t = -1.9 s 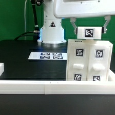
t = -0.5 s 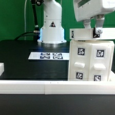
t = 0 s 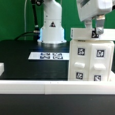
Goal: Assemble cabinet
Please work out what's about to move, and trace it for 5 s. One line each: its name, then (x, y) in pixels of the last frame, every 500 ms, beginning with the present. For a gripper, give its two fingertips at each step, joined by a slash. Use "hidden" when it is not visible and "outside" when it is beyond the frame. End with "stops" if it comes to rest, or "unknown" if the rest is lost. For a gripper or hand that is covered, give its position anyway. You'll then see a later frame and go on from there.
gripper: (91, 35)/(99, 34) (93, 25)/(103, 19) (91, 24)/(108, 19) (88, 23)/outside (85, 23)/(114, 19) (86, 23)/(110, 20) (91, 23)/(102, 22) (91, 28)/(94, 26) (89, 34)/(92, 30) (88, 33)/(92, 31) (84, 33)/(95, 31)

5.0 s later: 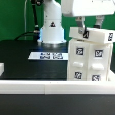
white cabinet top: (92, 35) (94, 35) (91, 36) (92, 36) (95, 36) (96, 36) (95, 36) stops
white cabinet body with doors: (89, 62) (90, 63) (91, 63) (91, 63) (93, 63) stops
gripper: (84, 33)/(95, 31) (82, 33)/(100, 32) (83, 33)/(103, 33) (85, 33)/(103, 33) (91, 34)/(103, 33) (97, 34)/(100, 34) (98, 33)/(99, 33) (102, 23)/(105, 19) (99, 23)/(112, 20) (95, 22)/outside (90, 22)/outside

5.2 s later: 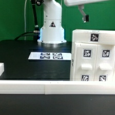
gripper: (89, 21)/outside (89, 21)/outside (95, 25)/(107, 21) (94, 30)/(99, 26) (90, 37)/(95, 33) (90, 37)/(94, 33) (87, 36)/(96, 33) (83, 36)/(101, 34) (85, 36)/(106, 34) (86, 35)/(106, 35) (91, 35)/(106, 35)

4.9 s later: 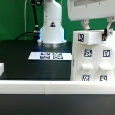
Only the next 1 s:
gripper: (90, 35)/(106, 35) (94, 35)/(104, 35) (98, 35)/(99, 36)

